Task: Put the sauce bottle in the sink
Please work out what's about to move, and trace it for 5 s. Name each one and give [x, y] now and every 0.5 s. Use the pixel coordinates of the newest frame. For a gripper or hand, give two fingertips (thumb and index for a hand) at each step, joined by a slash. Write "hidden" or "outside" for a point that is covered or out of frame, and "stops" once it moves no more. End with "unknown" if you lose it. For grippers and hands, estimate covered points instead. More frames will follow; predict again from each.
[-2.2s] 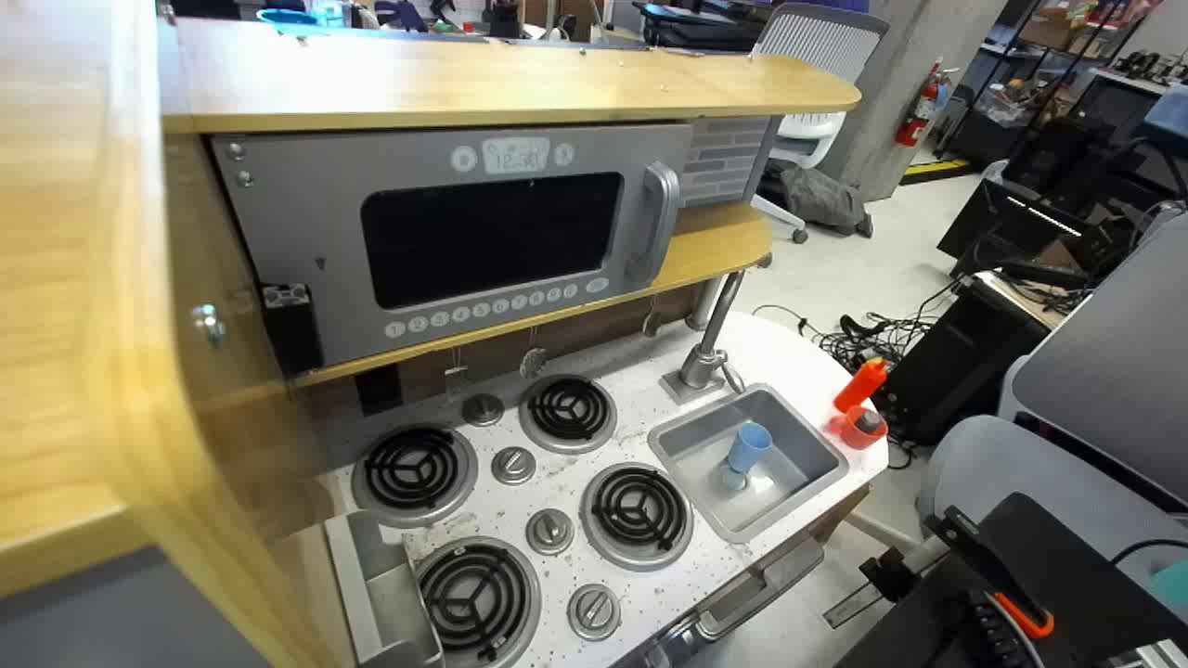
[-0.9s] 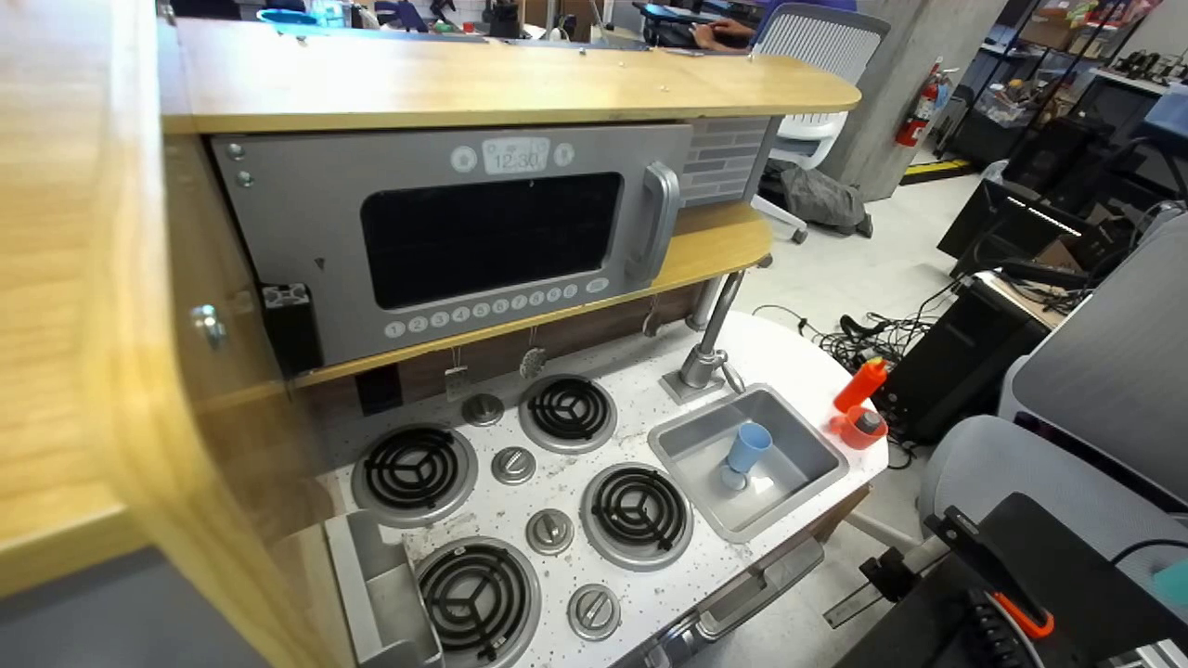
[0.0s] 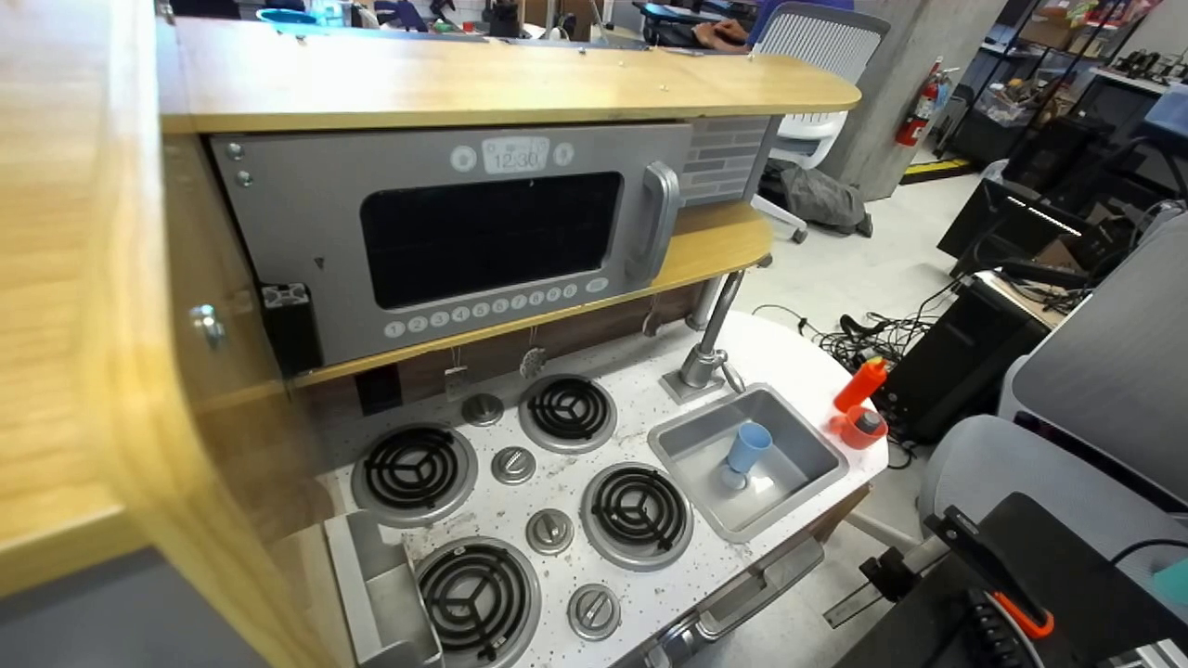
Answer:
human hand: outside outside outside outside outside outside outside [1168, 375]/[1132, 384] [1154, 377]/[1117, 386] [1136, 380]/[1095, 388] [1138, 379]/[1095, 390]
gripper: outside outside outside/[1182, 359] outside/[1133, 330] [1179, 324]/[1085, 302] [1096, 362]/[1011, 327] [1018, 368]/[947, 332] [975, 365]/[911, 331] [942, 368]/[884, 337] [904, 376]/[848, 347] [884, 381]/[845, 361]

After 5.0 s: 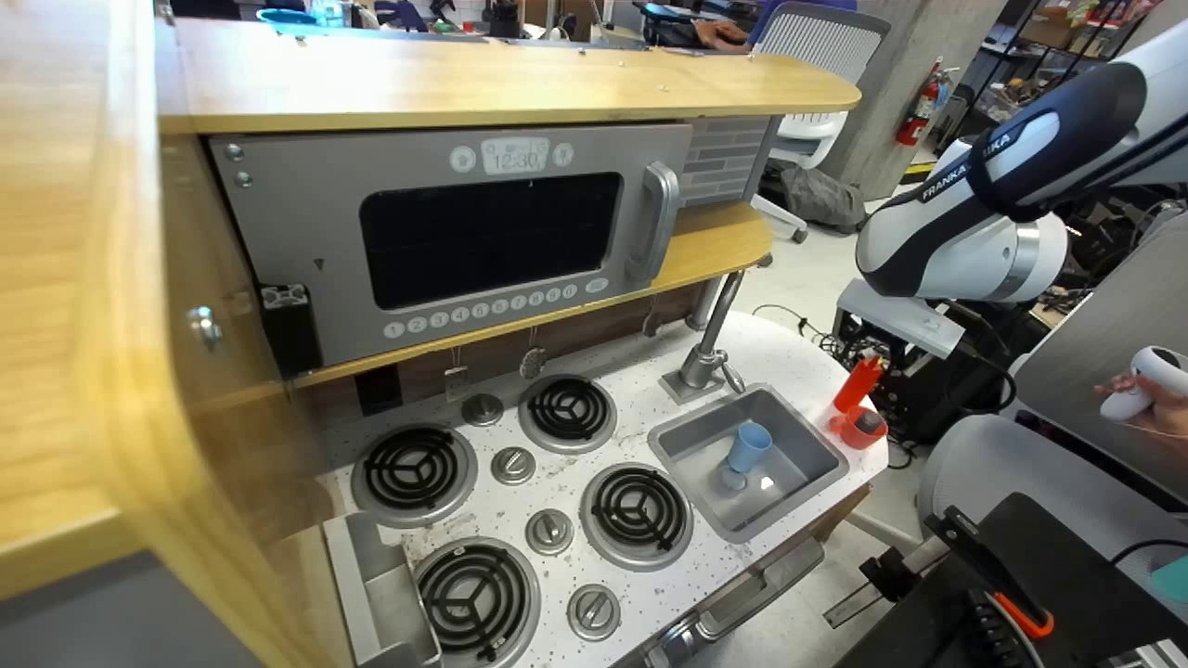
red sauce bottle: [858, 382] [854, 377] [826, 374] [810, 401] [799, 438] [788, 468] [780, 476] [769, 469] [748, 464] [719, 462] [717, 469]
human hand: [1138, 379]/[1095, 390] [1171, 365]/[1142, 377] outside outside outside outside outside [1174, 427]/[1131, 435] [1172, 425]/[1128, 436] [1181, 446]/[1149, 457] [1182, 474]/[1154, 484]
gripper: [884, 381]/[845, 361] [875, 375]/[853, 364] [841, 369]/[819, 358] [839, 380]/[815, 370] [816, 420]/[788, 412] [810, 459]/[780, 456] [794, 461]/[766, 463] [786, 445]/[760, 447] [764, 448]/[739, 451] [726, 440]/[701, 443] [730, 452]/[705, 455]

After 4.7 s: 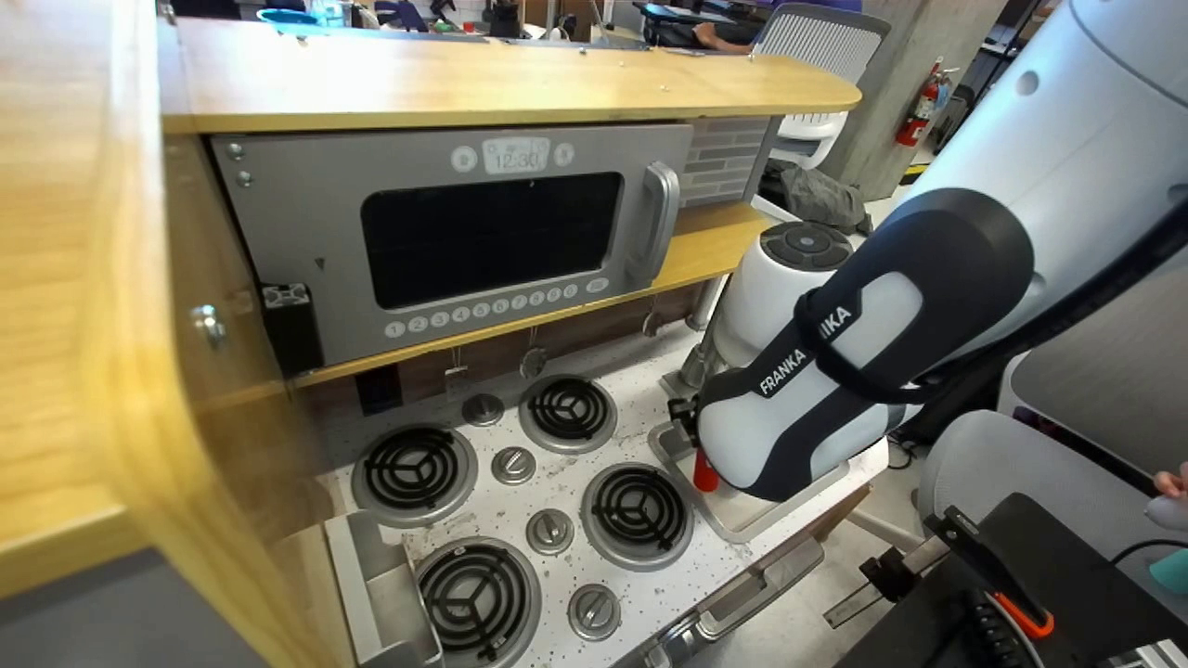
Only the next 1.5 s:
red sauce bottle: [709, 458] [725, 477] hidden [731, 482]
gripper: [722, 438]/[697, 441] [736, 453]/[711, 456] [749, 458]/[702, 463] [771, 448]/[706, 453]

